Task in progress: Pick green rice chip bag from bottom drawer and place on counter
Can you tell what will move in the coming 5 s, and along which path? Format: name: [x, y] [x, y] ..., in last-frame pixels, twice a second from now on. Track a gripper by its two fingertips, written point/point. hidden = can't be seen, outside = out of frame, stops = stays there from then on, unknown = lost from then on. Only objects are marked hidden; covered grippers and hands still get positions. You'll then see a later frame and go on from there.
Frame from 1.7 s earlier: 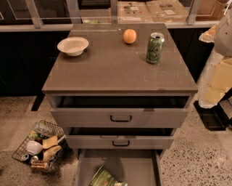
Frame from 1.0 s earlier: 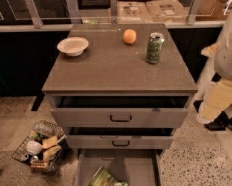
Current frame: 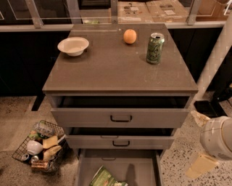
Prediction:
robot gripper: [191, 112]/[185, 177] [181, 120]/[175, 184] [172, 126]/[164, 185] [164, 130]/[152, 183] [152, 138]/[139, 185] [144, 144]/[130, 185] [140, 146]/[127, 185] [139, 149]/[126, 185] [137, 155]/[125, 185] [135, 160]/[123, 185] [132, 161]/[121, 185]

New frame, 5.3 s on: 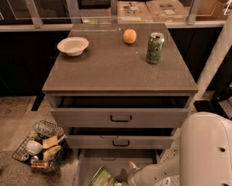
robot gripper: [130, 162]/[119, 185] [126, 162]/[116, 185] [121, 163]/[112, 185] [117, 165]/[108, 185] [114, 167]/[105, 185] [114, 169]/[105, 185] [112, 173]/[104, 185] [108, 178]/[103, 185] [106, 181]/[103, 185] [105, 182]/[103, 185] [105, 183]/[103, 185]

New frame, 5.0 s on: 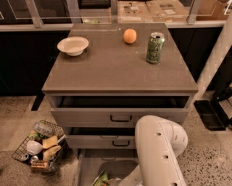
green rice chip bag: [105, 185] [103, 184] [106, 183] [110, 182] [115, 180] [119, 178] [123, 174] [122, 172] [122, 167] [124, 149] [125, 129]
robot gripper: [105, 183]/[103, 185] [103, 182]/[101, 185] [105, 181]/[104, 185] [111, 181]/[109, 185] [116, 179]/[114, 184] [121, 177]/[119, 183] [126, 173]/[123, 181] [126, 172]/[123, 179] [126, 166]/[122, 174] [129, 149]/[126, 157] [131, 130]/[128, 137]

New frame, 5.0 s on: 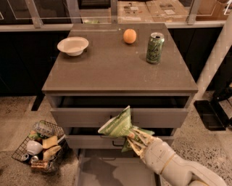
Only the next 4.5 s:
green rice chip bag: [125, 129] [122, 111] [108, 96] [96, 86] [91, 83] [93, 75] [94, 71] [96, 68] stops
robot gripper: [131, 130]/[128, 137] [128, 111]/[124, 119] [116, 95]/[112, 103] [104, 84]/[100, 92] [97, 79]/[94, 88] [99, 71]/[96, 80] [99, 66]/[96, 75] [101, 64]/[98, 73] [102, 63]/[98, 75] [103, 63]/[98, 76]

